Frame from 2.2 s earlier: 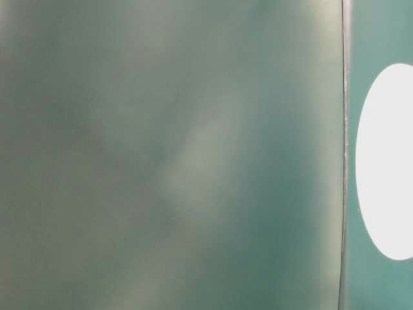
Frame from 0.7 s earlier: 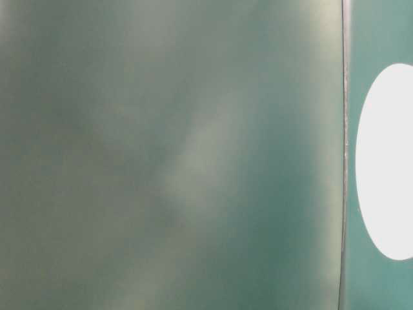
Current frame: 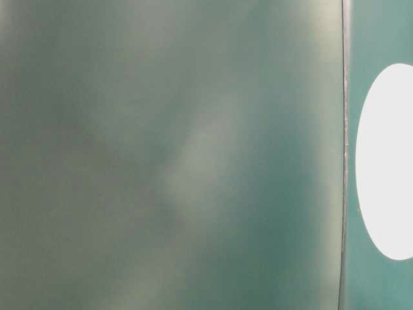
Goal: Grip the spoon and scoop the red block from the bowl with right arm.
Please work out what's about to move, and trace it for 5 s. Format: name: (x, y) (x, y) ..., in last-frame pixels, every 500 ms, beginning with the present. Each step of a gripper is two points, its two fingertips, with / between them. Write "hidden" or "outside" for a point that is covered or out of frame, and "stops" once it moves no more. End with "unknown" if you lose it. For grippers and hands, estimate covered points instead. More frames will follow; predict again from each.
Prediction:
red plastic spoon: hidden hidden hidden hidden hidden (286, 30) (304, 48) (324, 66) (341, 78) (364, 82) (379, 80)
black robot gripper: outside outside outside outside outside outside outside (278, 27)/(283, 21) (293, 51)/(296, 46) (317, 61)/(319, 59) (338, 63)/(338, 61)

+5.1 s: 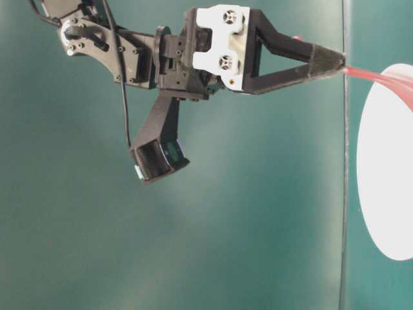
red plastic spoon: (383, 79) (389, 111) (389, 137) (385, 149) (383, 153) (382, 158) (380, 150) (378, 140) (377, 125) (378, 105) (378, 85)
black robot gripper: (343, 63)/(344, 61) (351, 92)/(352, 90) (352, 117)/(352, 115) (350, 128)/(350, 125) (349, 131)/(350, 128) (347, 134)/(349, 131) (345, 125)/(347, 122) (343, 114)/(345, 110) (340, 101)/(343, 97) (337, 84)/(339, 80) (334, 66)/(336, 64)

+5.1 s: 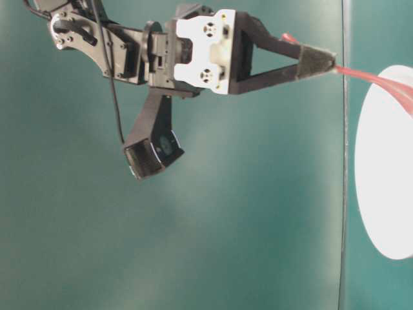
red plastic spoon: (378, 81) (392, 94) (388, 142) (379, 154) (370, 162) (358, 171) (353, 175) (356, 166) (362, 164) (368, 162) (371, 161)
small red-orange block: hidden hidden hidden (412, 216) (403, 222) (389, 229) (385, 236) (384, 237) (388, 235) (391, 228) (391, 219)
black robot gripper: (334, 63)/(335, 61) (351, 77)/(353, 74) (350, 122)/(352, 118) (344, 134)/(347, 129) (333, 140)/(336, 135) (318, 147)/(322, 140) (313, 152)/(318, 145) (317, 139)/(322, 132) (324, 136)/(329, 130) (333, 132)/(337, 127) (339, 127)/(342, 122)

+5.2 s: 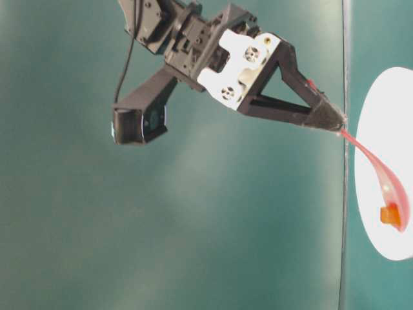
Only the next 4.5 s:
red plastic spoon: (372, 160) (356, 140) (328, 135) (300, 131) (267, 128) (243, 127) (235, 127) (228, 127) stops
small red-orange block: (390, 215) (371, 197) (341, 193) (310, 188) (275, 185) (248, 183) (239, 182) (232, 182) stops
black robot gripper: (341, 125)/(345, 121) (328, 103)/(331, 99) (300, 97)/(305, 92) (271, 91)/(278, 86) (239, 86)/(247, 82) (216, 84)/(224, 80) (208, 84)/(217, 80) (202, 84)/(212, 80) stops

